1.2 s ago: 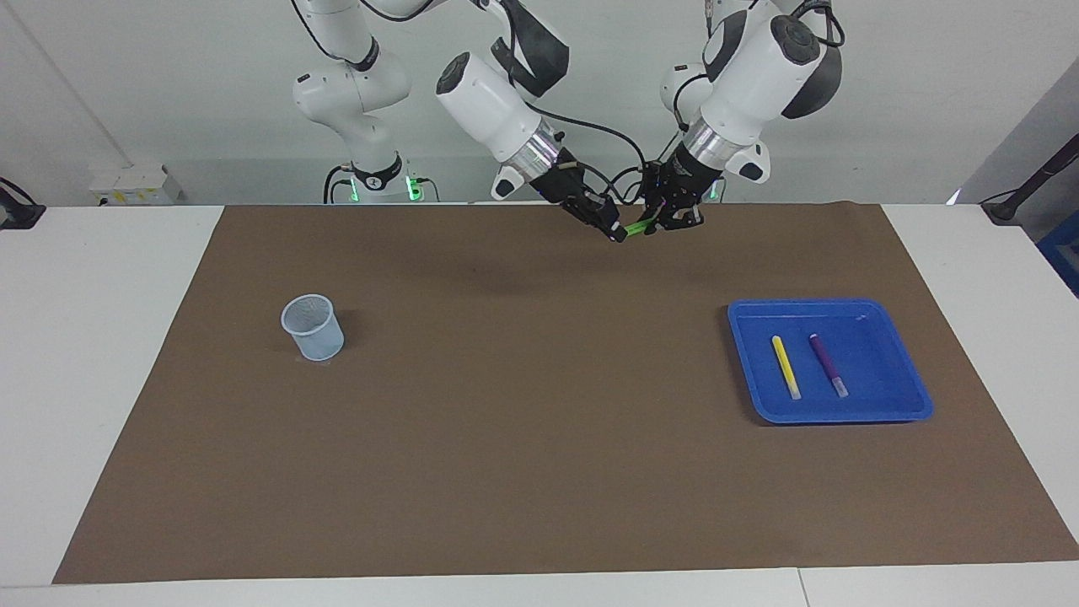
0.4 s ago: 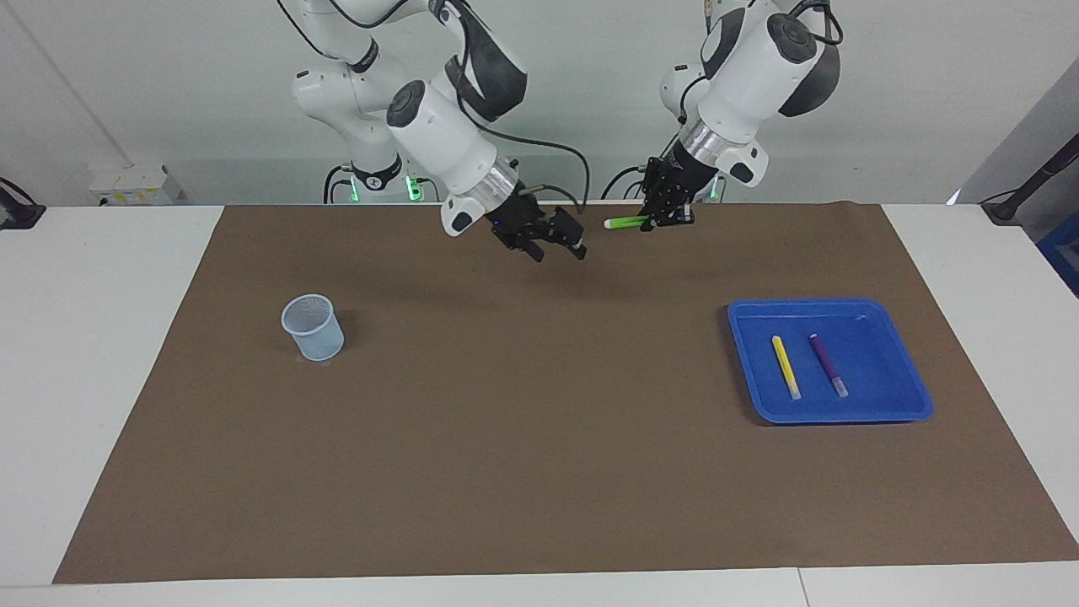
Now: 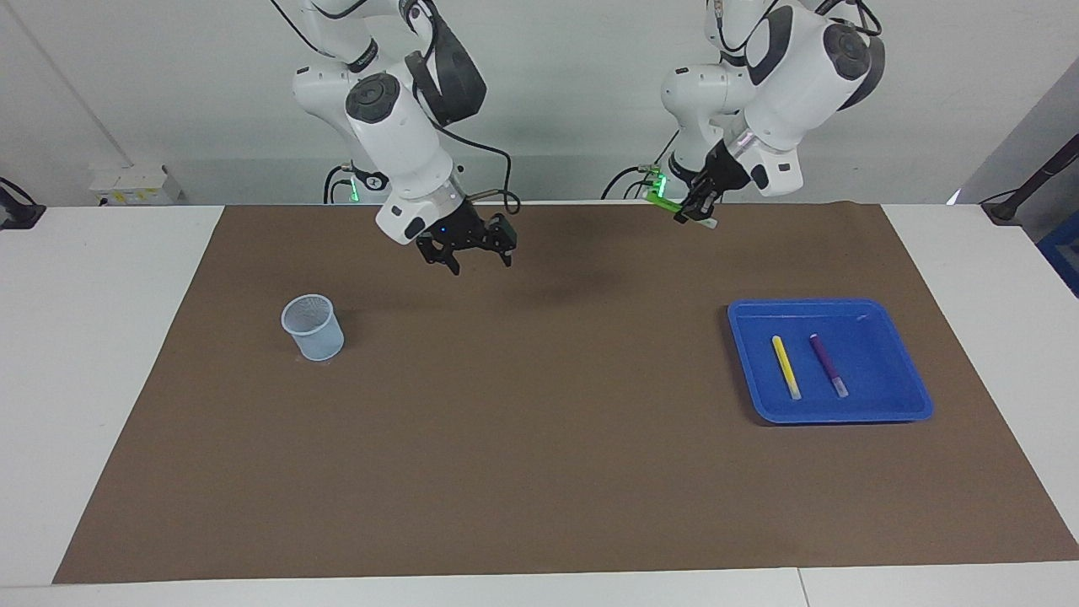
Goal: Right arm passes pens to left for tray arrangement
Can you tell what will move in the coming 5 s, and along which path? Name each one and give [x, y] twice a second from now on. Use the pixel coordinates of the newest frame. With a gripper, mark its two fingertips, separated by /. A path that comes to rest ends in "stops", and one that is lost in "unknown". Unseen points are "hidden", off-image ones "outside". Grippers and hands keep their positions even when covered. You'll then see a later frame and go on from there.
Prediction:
green pen: [683, 211] [770, 211] [815, 228] [836, 280] [848, 318] [851, 340] [851, 351] stops
robot's left gripper: [681, 219]/[684, 213] [771, 218]/[778, 216] [807, 230]/[816, 230] [834, 285]/[842, 285] [845, 324]/[853, 324] [847, 352]/[855, 351] [849, 361]/[858, 358] [832, 364]/[869, 353] [842, 360]/[880, 349] [850, 346]/[889, 335] [838, 319]/[884, 310]
robot's right gripper: [457, 272]/[506, 263] [342, 262]/[396, 246] [292, 246]/[353, 229] [289, 254]/[348, 237] [229, 261]/[292, 249] [210, 250]/[274, 239] [191, 229]/[256, 216] [189, 242]/[256, 229] [240, 249]/[305, 237] [252, 263]/[316, 252] [254, 259]/[315, 252]

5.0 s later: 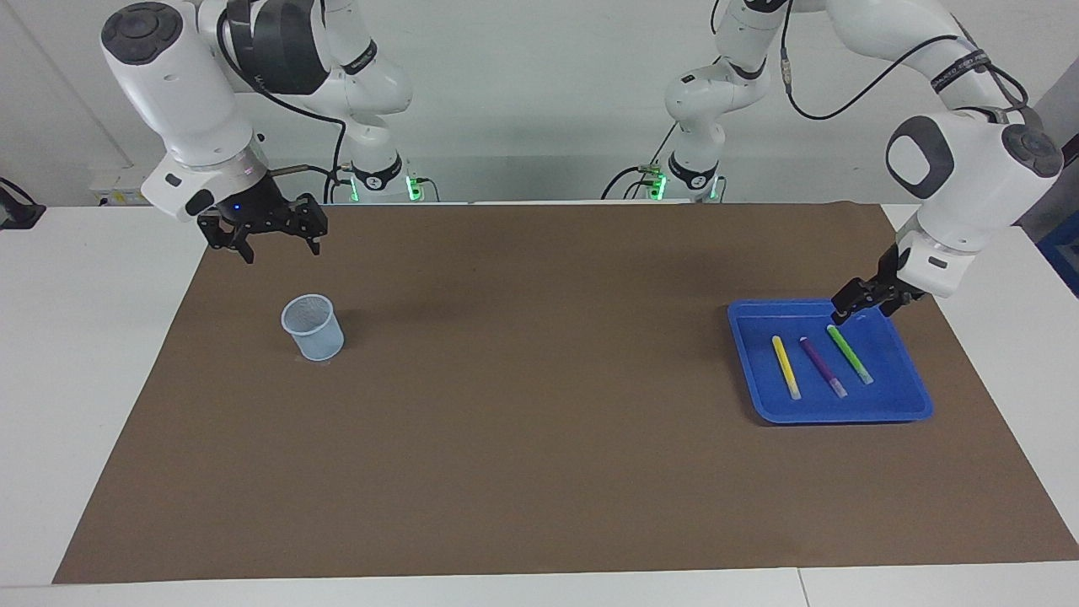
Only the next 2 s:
robot's left gripper: [838, 319]/[884, 311] [833, 284]/[884, 278] [832, 248]/[886, 242] [832, 240]/[886, 234] [827, 235]/[882, 231]

